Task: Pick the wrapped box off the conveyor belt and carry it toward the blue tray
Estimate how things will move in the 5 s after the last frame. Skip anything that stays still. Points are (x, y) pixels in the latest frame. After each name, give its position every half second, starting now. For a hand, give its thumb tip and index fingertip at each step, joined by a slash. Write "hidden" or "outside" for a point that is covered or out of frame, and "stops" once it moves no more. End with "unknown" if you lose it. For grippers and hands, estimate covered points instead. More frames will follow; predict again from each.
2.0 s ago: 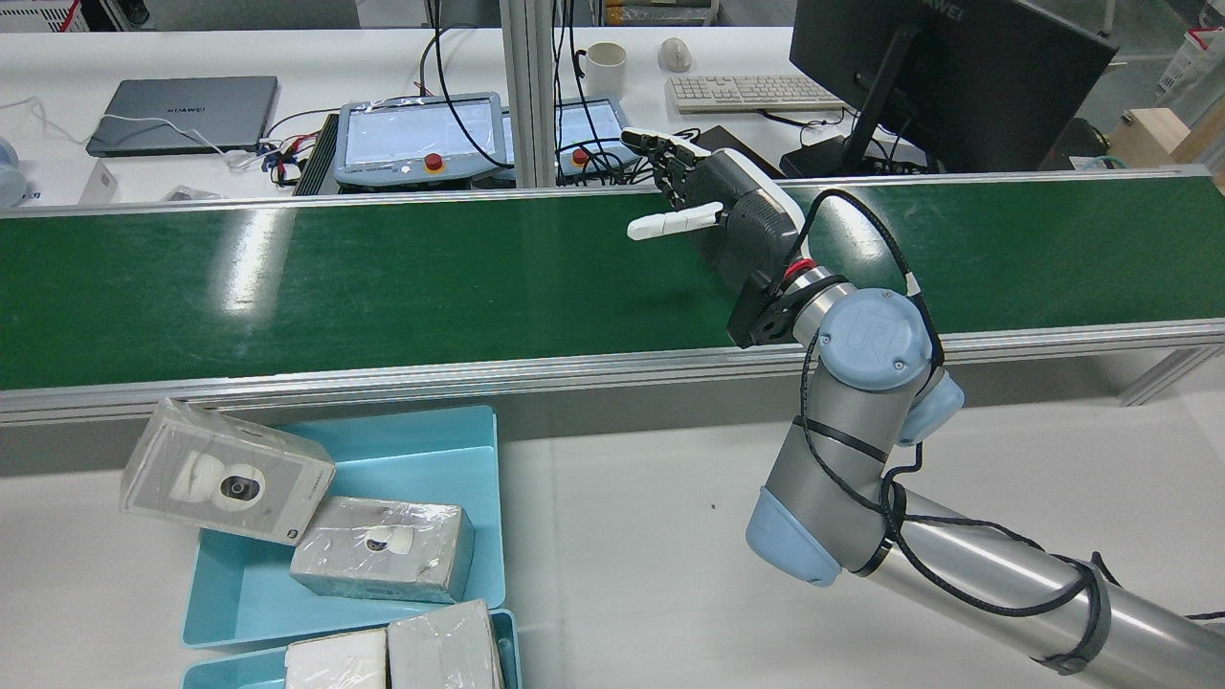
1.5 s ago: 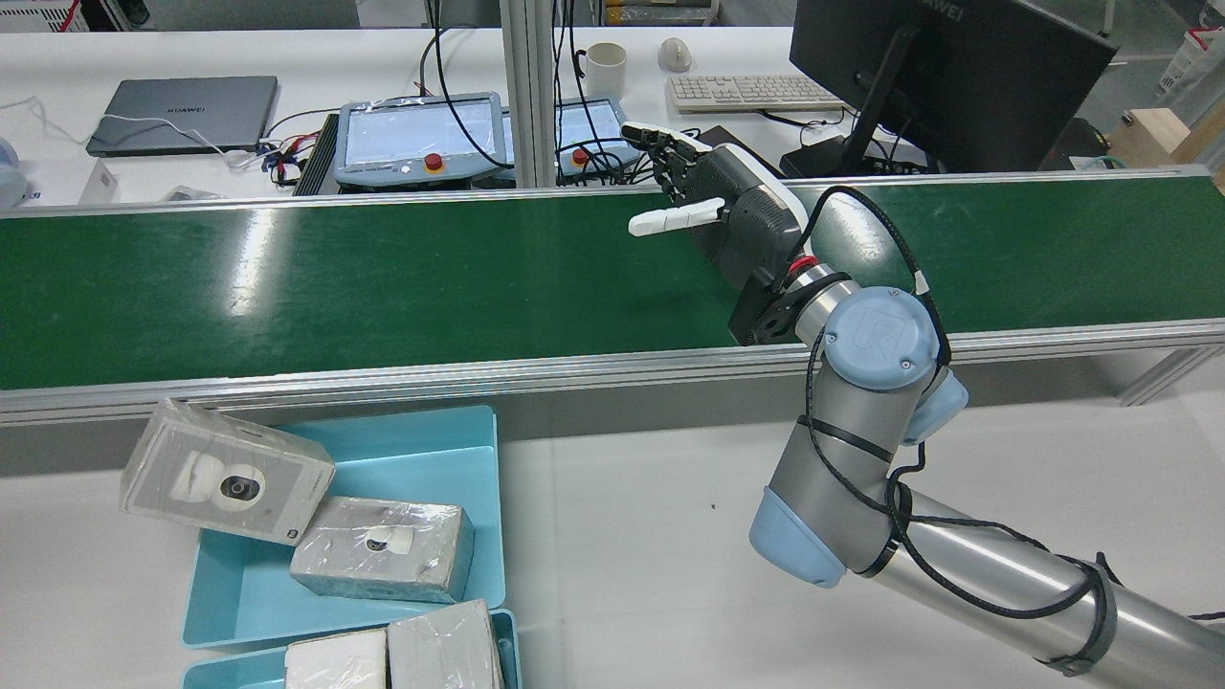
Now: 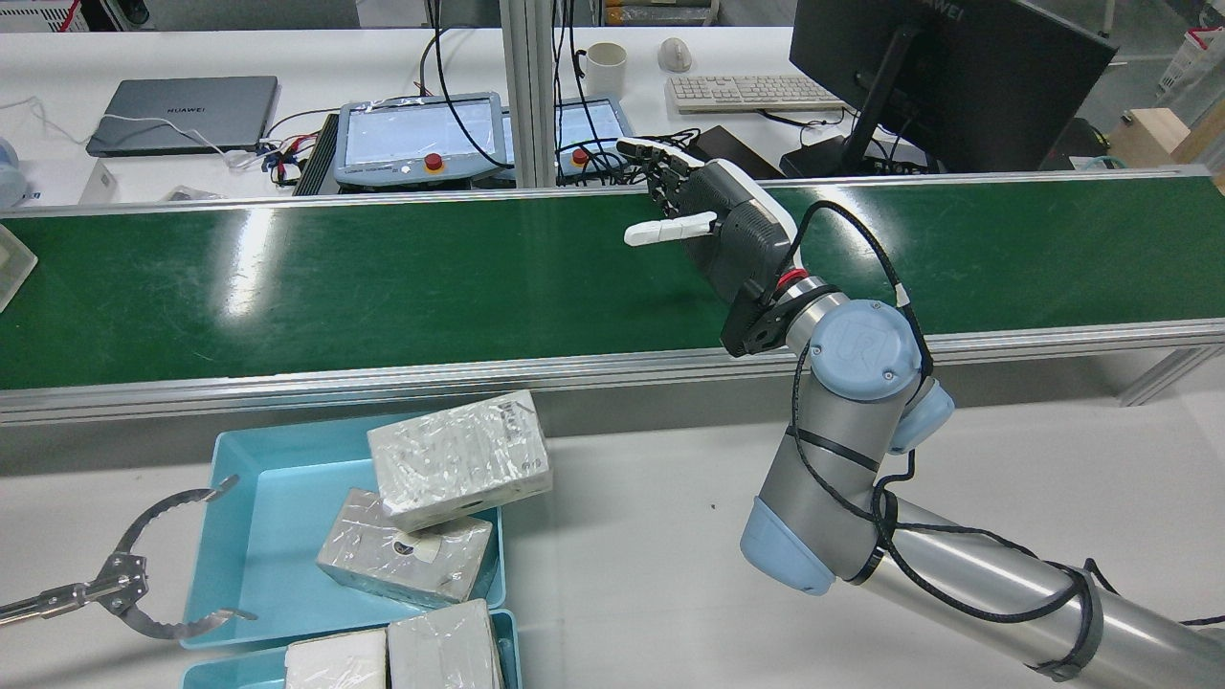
tall plastic-wrapped box: (8, 264) (21, 247) (45, 238) (68, 229) (105, 222) (164, 219) (227, 216) (283, 214) (335, 212) (392, 210) (438, 208)
wrapped box with camera picture: (459, 459) (490, 450) (472, 446) (454, 442) (314, 551) (163, 679) hidden hidden hidden hidden hidden
shiny wrapped gray box: (406, 549) (406, 549) (406, 549) (406, 549) (406, 549) (406, 549) (406, 549) (406, 549) (407, 549) (406, 547) (326, 553)
metal reacher claw tool: (122, 578) (220, 476) (228, 470) (235, 464) (166, 557) (80, 670) hidden (117, 613) (223, 543) (258, 546) (191, 552)
five-fingered robot hand: (626, 237)/(618, 140) (622, 247)/(614, 153) (621, 251)/(612, 157) (619, 254)/(610, 161) (618, 254)/(607, 157) (616, 249)/(602, 149) (611, 245)/(598, 147) (617, 226)/(611, 123) (625, 206)/(630, 98) (625, 237)/(623, 133) (630, 244)/(621, 138)

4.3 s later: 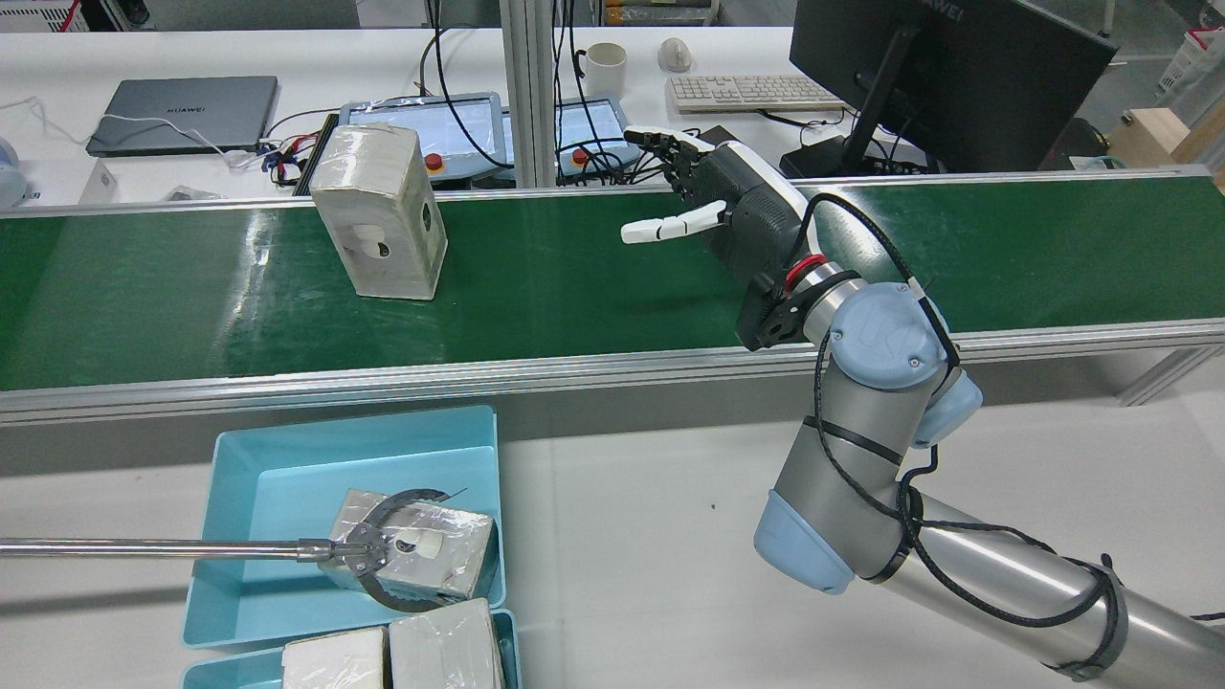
tall plastic-wrapped box: (379, 211) (418, 209) (478, 207) (514, 205) (569, 203) (607, 203) (656, 200) (653, 190) (596, 163) (496, 242) (422, 325)
shiny wrapped gray box: (410, 547) (395, 548) (196, 568) (215, 681) (239, 674) (239, 674) (230, 676) stops
metal reacher claw tool: (258, 549) (256, 540) (68, 577) (109, 671) (67, 651) (67, 681) hidden hidden hidden hidden hidden
five-fingered robot hand: (622, 234)/(624, 130) (630, 245)/(622, 138) (630, 241)/(620, 140) (632, 239)/(625, 138) (634, 239)/(643, 142) (638, 243)/(642, 142) (640, 238)/(656, 144) (644, 199)/(670, 133) (587, 147)/(612, 98) (479, 220)/(503, 172) (397, 302)/(423, 252)

